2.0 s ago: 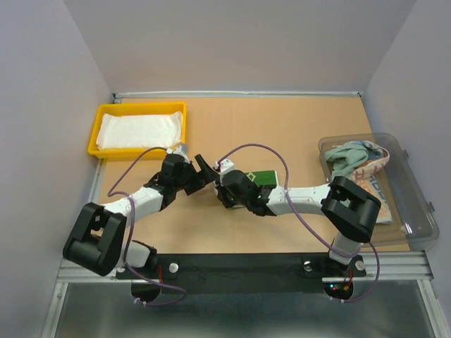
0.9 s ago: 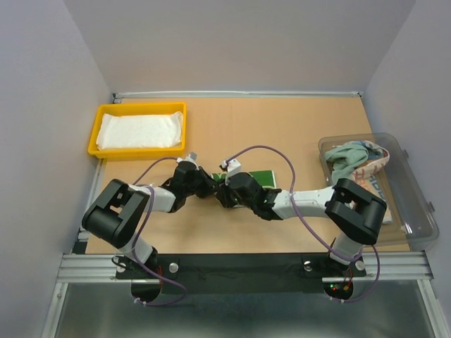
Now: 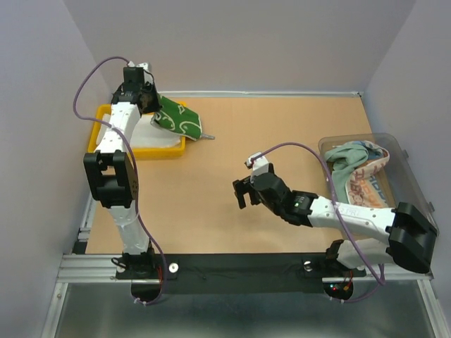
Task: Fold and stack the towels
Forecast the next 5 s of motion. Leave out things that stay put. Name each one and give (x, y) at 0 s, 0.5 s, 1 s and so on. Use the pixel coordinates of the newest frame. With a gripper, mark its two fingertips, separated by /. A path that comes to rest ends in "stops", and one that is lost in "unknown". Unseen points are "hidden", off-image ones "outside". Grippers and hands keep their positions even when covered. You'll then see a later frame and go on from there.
dark green patterned towel: (178, 118) (154, 122) (144, 131) (143, 131) (142, 131) (142, 131) (142, 131) (142, 131) (142, 131) (142, 131) (147, 130)
robot's left gripper: (160, 108)/(160, 108) (134, 111)/(134, 111) (130, 125)/(132, 125) (114, 129)/(130, 127) (139, 105)/(155, 100) (174, 118)/(187, 109) (172, 125)/(182, 116) (172, 126)/(178, 120) (172, 132)/(179, 127) (174, 124)/(181, 119) (187, 116)/(194, 113)
robot's right gripper: (235, 191)/(256, 180) (234, 194)/(253, 181) (234, 196)/(254, 183) (236, 195)/(256, 182) (238, 189)/(259, 177) (243, 190)/(264, 179) (247, 191)/(269, 180) (249, 191)/(270, 181) (251, 191)/(273, 181) stops

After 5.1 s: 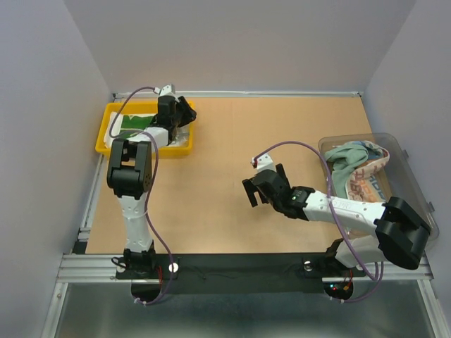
mint green panda towel: (346, 165) (346, 165) (346, 165) (346, 165) (346, 167) (345, 171) (338, 153) (307, 70) (242, 163) (238, 170) (238, 170)
robot's left gripper: (187, 116)/(195, 112) (174, 106)/(177, 105) (179, 124)/(180, 123) (188, 120)/(191, 119) (145, 101)/(169, 97) (148, 152)/(172, 149) (148, 150)/(172, 147) (149, 150)/(173, 148) (153, 149)/(176, 147) (190, 170)/(210, 171) (201, 175)/(218, 168)
robot's right gripper: (252, 191)/(274, 182) (252, 192)/(274, 182) (252, 191)/(274, 182) (255, 182)/(278, 174) (328, 144)/(351, 153) (333, 168)/(348, 178) (356, 135)/(356, 135) (318, 11)/(318, 11) (255, 156)/(261, 156) (264, 186)/(279, 183) (254, 191)/(268, 184)

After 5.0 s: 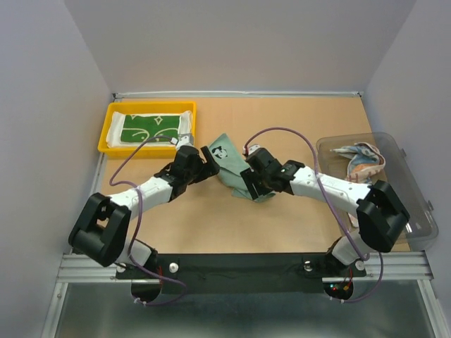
mint green panda towel: (238, 170) (240, 169) (252, 168) (253, 184) (240, 190) (227, 195) (224, 196) (238, 189) stops
robot's left gripper: (202, 173)/(219, 167) (214, 160)/(220, 158) (221, 157)/(221, 157) (219, 154)/(219, 154) (194, 162)/(200, 161) (181, 180)/(201, 175) (184, 178)/(202, 174) (196, 175)/(214, 171) (214, 140)/(231, 137) (222, 127)/(232, 132) (225, 129)/(233, 134)
robot's right gripper: (253, 192)/(267, 184) (264, 184)/(264, 184) (282, 166)/(282, 166) (265, 187)/(267, 185) (253, 200)/(266, 192) (239, 174)/(251, 169) (233, 164)/(237, 162) (263, 158)/(263, 158) (266, 156)/(266, 156) (264, 159)/(264, 159) (261, 161)/(261, 161)

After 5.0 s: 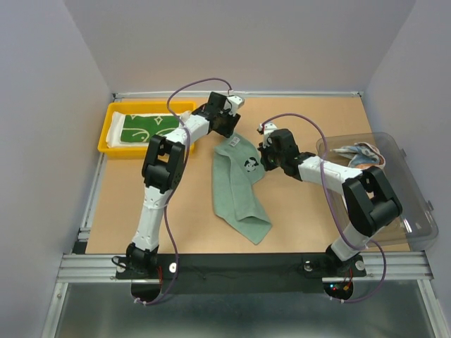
mint green panda towel: (238, 189) (238, 189) (241, 179) (260, 113) (264, 112) (245, 155) (242, 164) (240, 155) (240, 163) (240, 177) (240, 179)
robot's left gripper: (225, 129)/(233, 134) (230, 134)/(235, 137) (232, 136)/(232, 136) (223, 64)/(223, 64) (229, 96)/(229, 96) (213, 91)/(213, 91) (217, 107)/(217, 107) (213, 100)/(213, 100) (211, 118)/(211, 118) (211, 159)/(211, 159) (209, 162)/(209, 162)
robot's right gripper: (261, 161)/(261, 161) (260, 162)/(260, 162) (265, 155)/(265, 155) (285, 83)/(285, 83) (330, 72)/(330, 72) (301, 89)/(301, 89) (277, 104)/(277, 104) (274, 103)/(274, 103) (274, 124)/(274, 124) (274, 155)/(274, 155) (273, 166)/(273, 166)

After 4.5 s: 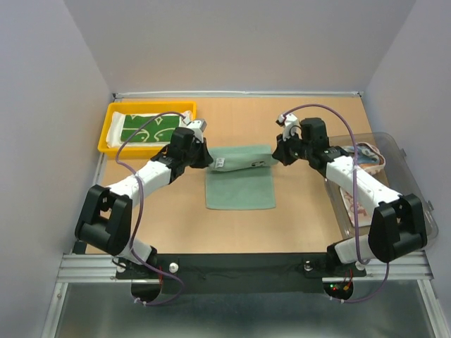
mint green panda towel: (240, 177) (240, 179) (239, 180) (238, 181) (237, 183) (237, 183) (237, 183) (237, 183) (237, 185) (237, 188) (236, 192)
robot's left gripper: (211, 159)/(211, 159) (209, 162)/(209, 162) (209, 182)/(209, 182) (207, 188)/(207, 188) (203, 191)/(207, 191) (194, 196)/(208, 192) (206, 179)/(218, 176) (214, 185)/(227, 184) (213, 211)/(219, 211) (210, 213)/(218, 212) (199, 203)/(217, 201)
robot's right gripper: (274, 155)/(274, 155) (273, 166)/(273, 166) (272, 184)/(272, 184) (270, 191)/(270, 191) (268, 196)/(271, 196) (257, 202)/(266, 199) (254, 195)/(261, 193) (255, 199)/(263, 197) (261, 209)/(270, 207) (267, 212)/(275, 212) (267, 184)/(275, 183)

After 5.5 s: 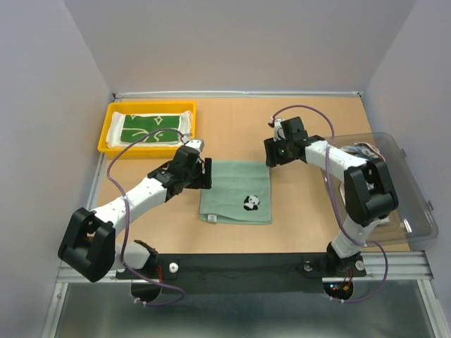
robot's left gripper: (193, 180)/(211, 181) (209, 164)/(220, 163) (215, 168)/(222, 165) (210, 172)/(216, 169) (202, 160)/(218, 156) (187, 156)/(206, 155) (190, 153)/(209, 157) (206, 150)/(217, 156) (206, 157)/(215, 161) (208, 159)/(215, 162) (213, 160)/(213, 160)
robot's right gripper: (265, 165)/(275, 161) (256, 156)/(265, 155) (252, 168)/(259, 170) (265, 165)/(272, 166) (262, 156)/(270, 153) (264, 165)/(269, 163) (265, 164)/(268, 162) (268, 164)/(268, 164) stops

